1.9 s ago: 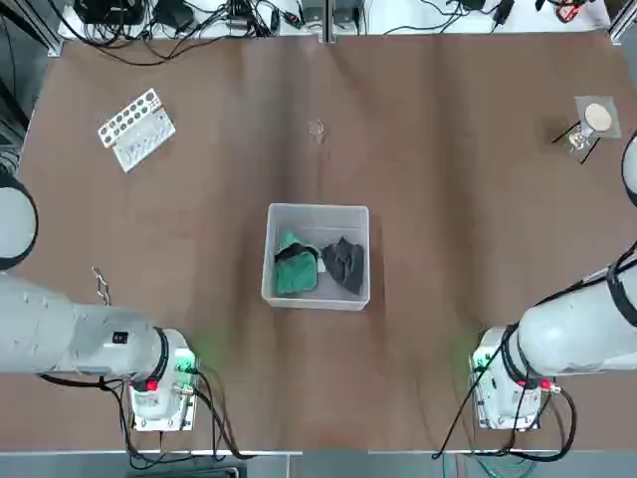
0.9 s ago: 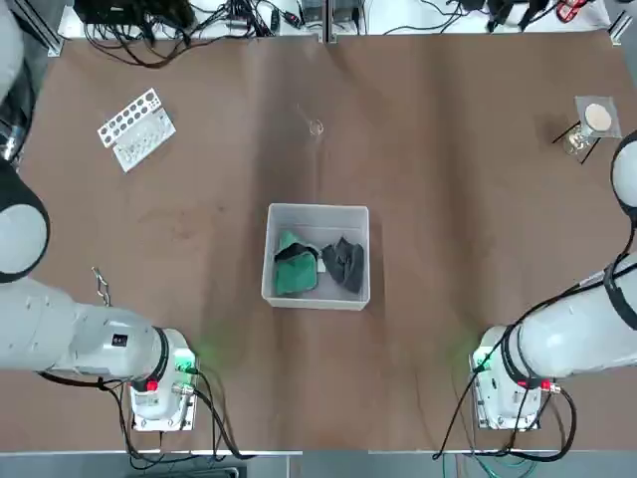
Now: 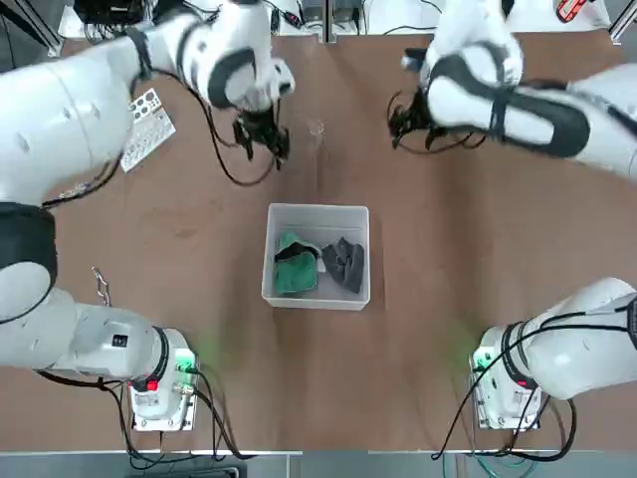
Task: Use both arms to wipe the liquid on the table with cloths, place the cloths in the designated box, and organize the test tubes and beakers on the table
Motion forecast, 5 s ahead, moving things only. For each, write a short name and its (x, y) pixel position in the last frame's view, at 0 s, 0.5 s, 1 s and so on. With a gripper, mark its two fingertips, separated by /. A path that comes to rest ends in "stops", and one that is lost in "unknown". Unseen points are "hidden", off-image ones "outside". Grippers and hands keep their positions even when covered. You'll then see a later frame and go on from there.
green cloth: (296, 265) (296, 265) (296, 265) (296, 265) (296, 265) (296, 265) (296, 265) (296, 264) (296, 263) (284, 228) (250, 195)
left gripper: (250, 159)/(279, 168) (274, 202)/(300, 208) (285, 227)/(311, 231) (284, 226)/(310, 231) (283, 224)/(308, 230) (283, 225)/(308, 231) (283, 230)/(309, 236) (287, 232)/(305, 236) (291, 233)/(299, 235) (275, 203)/(280, 204) (224, 172)/(228, 172)
right gripper: (394, 147)/(427, 148) (351, 186)/(383, 194) (334, 205)/(364, 213) (339, 204)/(370, 213) (345, 202)/(376, 212) (362, 186)/(393, 199) (365, 185)/(396, 197) (364, 184)/(395, 196) (363, 183)/(394, 195) (353, 181)/(384, 195) (331, 209)/(360, 221)

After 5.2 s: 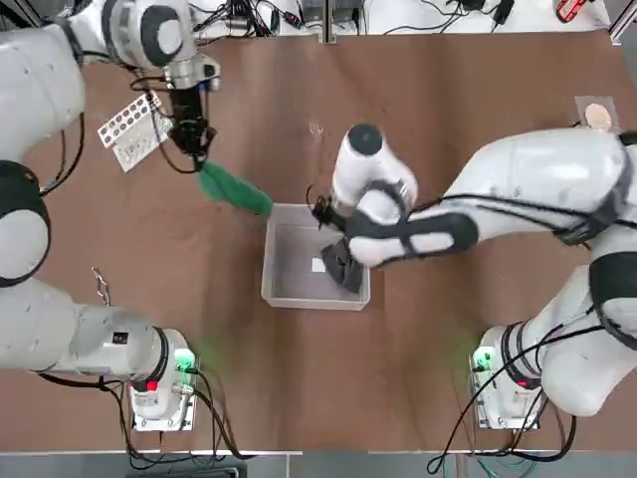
green cloth: (233, 188) (219, 204) (206, 218) (193, 230) (179, 242) (188, 238) (212, 222) (226, 214) (204, 231) (184, 245) (177, 250)
dark gray cloth: (344, 264) (344, 264) (344, 264) (344, 264) (344, 264) (344, 264) (344, 264) (343, 263) (338, 258) (343, 238) (367, 199)
left gripper: (197, 165)/(201, 165) (188, 210)/(192, 210) (176, 241)/(180, 241) (162, 252)/(166, 252) (148, 263)/(152, 263) (161, 259)/(165, 259) (193, 245)/(197, 245) (211, 236)/(215, 236) (179, 251)/(183, 251) (151, 258)/(155, 258) (147, 243)/(151, 243)
right gripper: (320, 228)/(347, 239) (324, 239)/(350, 248) (328, 244)/(352, 253) (328, 241)/(353, 250) (328, 238)/(353, 247) (329, 240)/(350, 248) (331, 246)/(345, 251) (332, 249)/(341, 252) (330, 242)/(337, 244) (339, 221)/(344, 222) (365, 183)/(370, 183)

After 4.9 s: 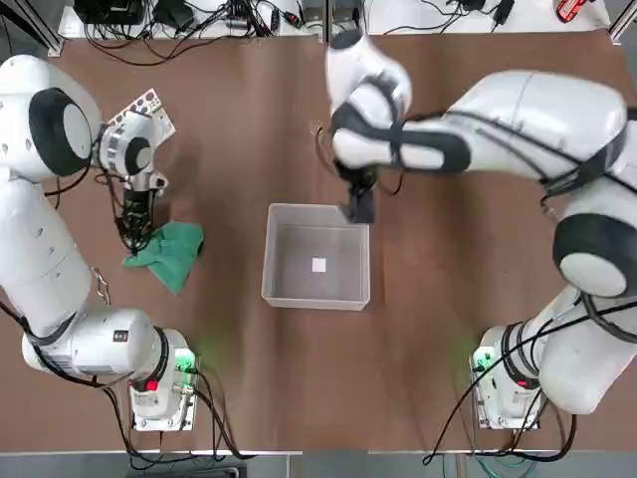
green cloth: (169, 253) (207, 240) (223, 201) (245, 199) (264, 216) (283, 239) (292, 244) (301, 249) (299, 263) stops
dark gray cloth: (359, 204) (398, 176) (422, 173) (443, 181) (457, 205) (469, 234) (478, 236) (488, 238) (493, 230) (456, 233) (454, 238)
left gripper: (133, 253)/(137, 253) (200, 203)/(204, 203) (212, 165)/(216, 165) (233, 174)/(237, 174) (263, 199)/(267, 199) (296, 228)/(300, 228) (296, 231)/(301, 231) (297, 234)/(302, 234) (287, 231)/(293, 228) (270, 186)/(285, 183) (261, 125)/(285, 120)
right gripper: (357, 189)/(362, 189) (396, 160)/(401, 160) (421, 158)/(426, 158) (441, 167)/(446, 167) (455, 192)/(461, 192) (469, 221)/(474, 222) (479, 223)/(484, 224) (490, 225)/(495, 226) (491, 213)/(496, 214) (452, 215)/(457, 216) (453, 223)/(458, 224)

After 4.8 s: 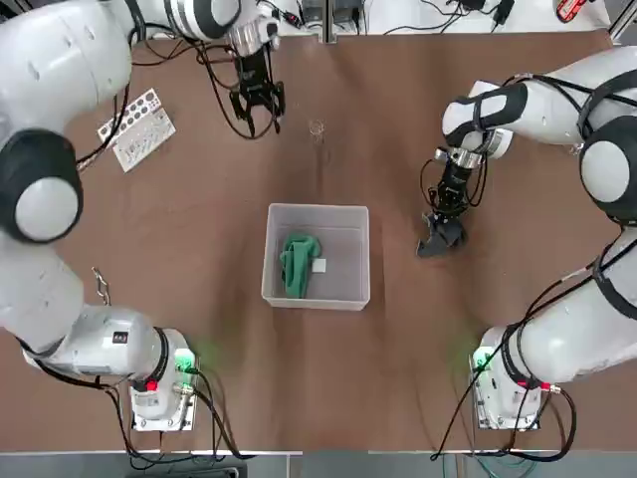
dark gray cloth: (441, 235) (474, 243) (507, 256) (483, 253) (453, 240) (452, 236) (484, 243) (501, 234) (473, 187) (401, 174) (331, 227)
left gripper: (253, 134)/(278, 131) (274, 112)/(296, 104) (280, 115)/(300, 109) (286, 115)/(304, 109) (293, 112)/(305, 108) (296, 114)/(306, 111) (297, 119)/(307, 117) (298, 122)/(307, 119) (301, 118)/(307, 117) stops
right gripper: (439, 219)/(444, 220) (475, 228)/(480, 229) (508, 240)/(513, 241) (481, 237)/(486, 238) (452, 224)/(457, 225) (455, 223)/(460, 224) (488, 232)/(493, 233) (504, 220)/(509, 221) (473, 168)/(478, 169) (404, 151)/(409, 152) (328, 209)/(333, 210)

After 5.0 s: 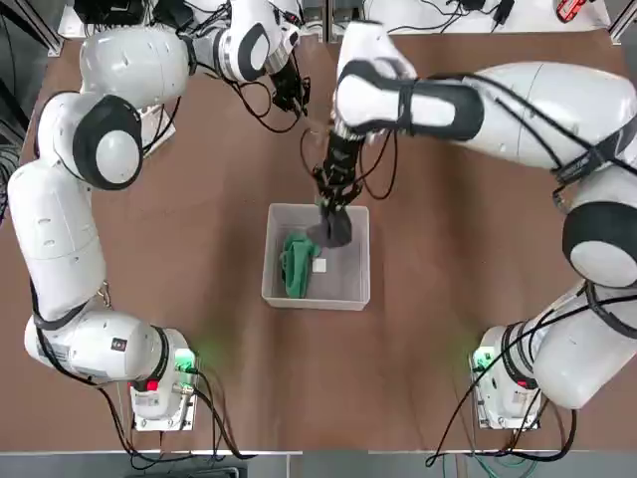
dark gray cloth: (331, 227) (331, 260) (330, 274) stops
clear glass test tube: (310, 121) (310, 118) (308, 107) (290, 91) (243, 83) (180, 86) (122, 99) (105, 111) (101, 108) (103, 103) (106, 103)
left gripper: (303, 116)/(307, 115) (303, 113)/(307, 112) (301, 102)/(305, 101) (282, 84)/(287, 83) (235, 76)/(240, 75) (173, 80)/(178, 79) (115, 93)/(119, 91) (97, 105)/(101, 103) (93, 102)/(97, 100) (96, 97)/(100, 95) (99, 97)/(103, 95)
right gripper: (328, 209)/(333, 210) (319, 209)/(341, 217) (321, 165)/(350, 172) (330, 129)/(356, 128) (342, 119)/(357, 108) (346, 118)/(351, 98) (337, 127)/(338, 102) (337, 137)/(337, 109) (332, 145)/(332, 117) (325, 152)/(326, 124) (317, 154)/(319, 125)

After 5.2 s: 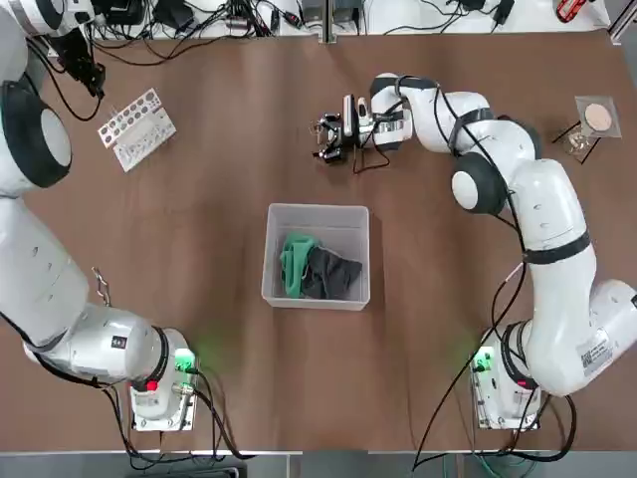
small glass beaker: (317, 130) (317, 130) (315, 134) (315, 135) (318, 124) (328, 106) (367, 75) (420, 53) (477, 49) (530, 51) (576, 58)
clear glass test tube: (107, 105) (108, 121) stops
left gripper: (99, 99)/(104, 97) (92, 93)/(107, 97) (90, 64)/(112, 68) (103, 37)/(126, 37) (102, 31)/(124, 31) (102, 22)/(123, 22) outside outside outside outside outside
right gripper: (314, 154)/(317, 125) (310, 153)/(312, 126) (308, 149)/(310, 128) (308, 144)/(310, 128) (310, 132)/(312, 117) (319, 113)/(322, 98) (358, 81)/(362, 66) (412, 59)/(416, 44) (470, 53)/(473, 38) (522, 54)/(526, 39) (568, 58)/(571, 43)

